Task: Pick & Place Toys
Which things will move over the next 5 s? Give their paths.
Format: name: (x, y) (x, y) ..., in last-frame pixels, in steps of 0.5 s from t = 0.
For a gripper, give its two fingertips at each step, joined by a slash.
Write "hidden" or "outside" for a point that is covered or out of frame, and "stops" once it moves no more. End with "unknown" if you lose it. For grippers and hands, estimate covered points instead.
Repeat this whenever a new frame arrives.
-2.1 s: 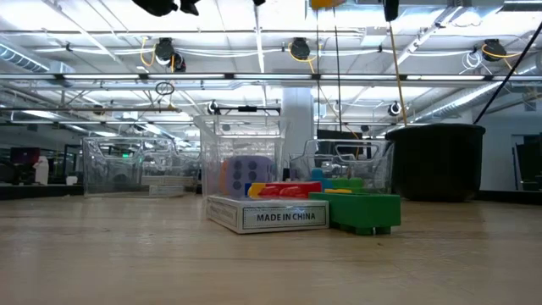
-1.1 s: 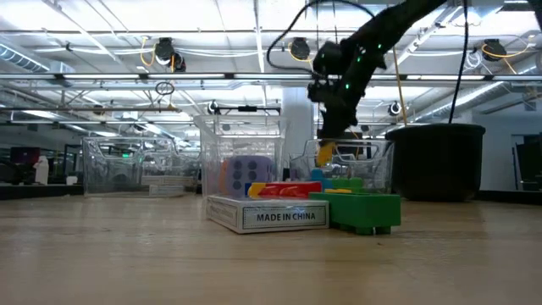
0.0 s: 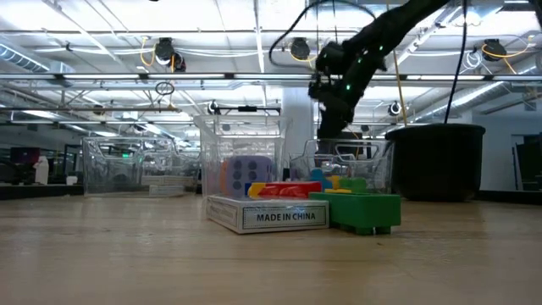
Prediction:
red toy block: (290, 192) (290, 192) (290, 192) (290, 192) (290, 192) (290, 192) (290, 192) (287, 191) (284, 167) (298, 177) (312, 188)
pale mint toy block: hidden hidden hidden hidden hidden hidden hidden hidden (318, 158) (363, 183) (407, 209)
robot's right gripper: (318, 141)/(322, 143) (320, 62)/(323, 71) (347, 50)/(348, 66) (364, 9)/(359, 35) (354, 16)/(350, 42) (310, 140)/(318, 148) (299, 182)/(310, 186) (313, 190)/(316, 191) (307, 142)/(310, 145) (306, 69)/(307, 71) (302, 46)/(303, 55)

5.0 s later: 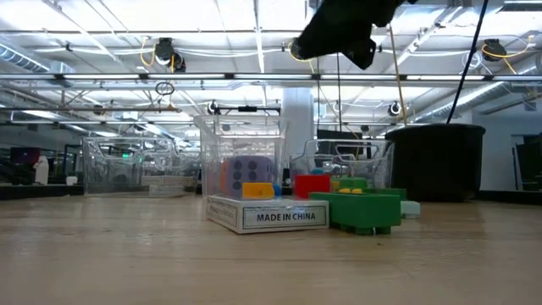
robot's left gripper: outside outside outside outside outside outside outside outside (235, 11)/outside outside outside
robot's right gripper: (302, 46)/(303, 55) outside outside outside outside outside outside (298, 10)/(298, 10) (362, 26)/(361, 28) (295, 16)/(283, 37) (290, 79)/(265, 87)

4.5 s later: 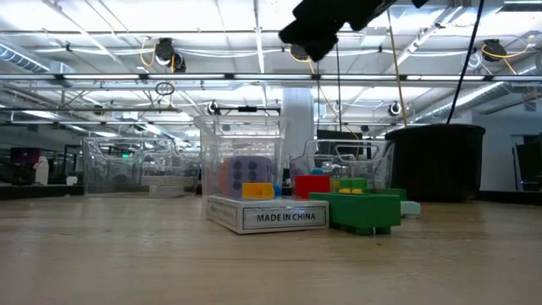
red toy block: (312, 188) (312, 188) (312, 188) (314, 188) (319, 188) (309, 142) (297, 47) hidden hidden hidden hidden
robot's right gripper: (295, 16)/(283, 37) (290, 79)/(265, 87) (342, 149)/(298, 139) (340, 192)/(297, 175) (345, 209)/(304, 193) (326, 180)/(306, 172) (291, 35)/(287, 44) outside outside outside outside

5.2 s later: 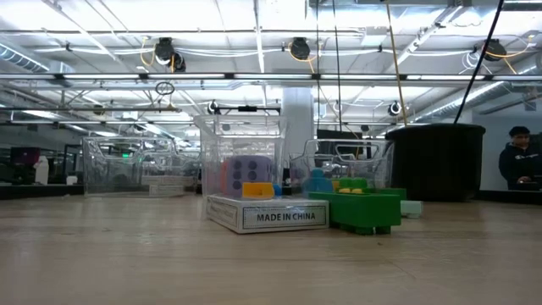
red toy block: hidden hidden hidden hidden hidden hidden hidden hidden (323, 1) (319, 109) (313, 130)
robot's right gripper: outside outside outside outside outside outside outside outside (317, 5)/(325, 8) (320, 111)/(327, 112) (319, 133)/(326, 136)

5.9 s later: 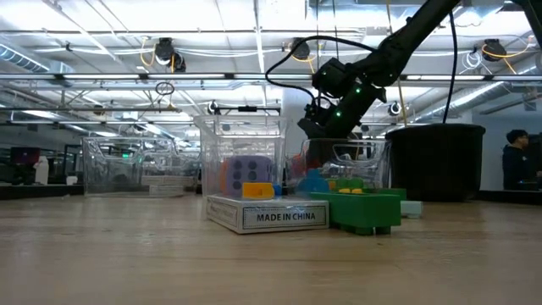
red toy block: (302, 167) (300, 177) (299, 181) (299, 183) stops
white playing card box: (268, 213) (268, 213) (268, 213) (268, 213) (268, 213) (268, 213) (268, 213) (268, 213) (168, 212) (102, 211) (93, 210)
robot's left gripper: outside outside outside outside outside outside (282, 104)/(311, 85) (275, 164)/(306, 151) (205, 199)/(235, 195) (97, 158)/(118, 162) (52, 60)/(94, 53)
robot's right gripper: (305, 165)/(312, 167) (308, 160)/(319, 162) (306, 110)/(318, 119) (307, 21)/(313, 47) outside/(354, 3) outside/(430, 9) outside/(478, 35) outside/(465, 50) (493, 1)/(466, 55) (476, 11)/(454, 61) (445, 28)/(430, 70)

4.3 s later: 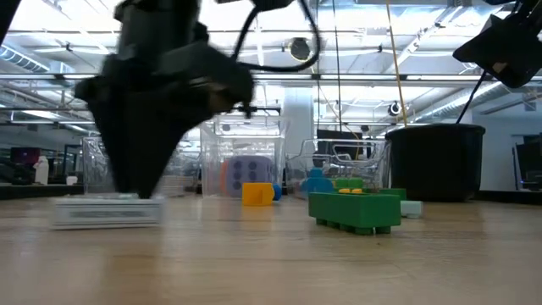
white playing card box: (108, 211) (93, 210) stops
robot's left gripper: (105, 188)/(124, 195) (81, 77)/(114, 71) (36, 68)/(84, 63) (52, 99)/(106, 99) (30, 114)/(126, 122) (40, 134)/(157, 134) (49, 152)/(158, 159) (28, 178)/(141, 187) (37, 214)/(151, 214) (42, 214)/(138, 215) (51, 192)/(141, 194)
robot's right gripper: (483, 7)/(459, 58) (459, 20)/(442, 66) (425, 32)/(412, 68) (351, 42)/(349, 67) (334, 63)/(334, 78) (355, 52)/(348, 72) (371, 57)/(363, 78) (370, 58)/(362, 78) stops

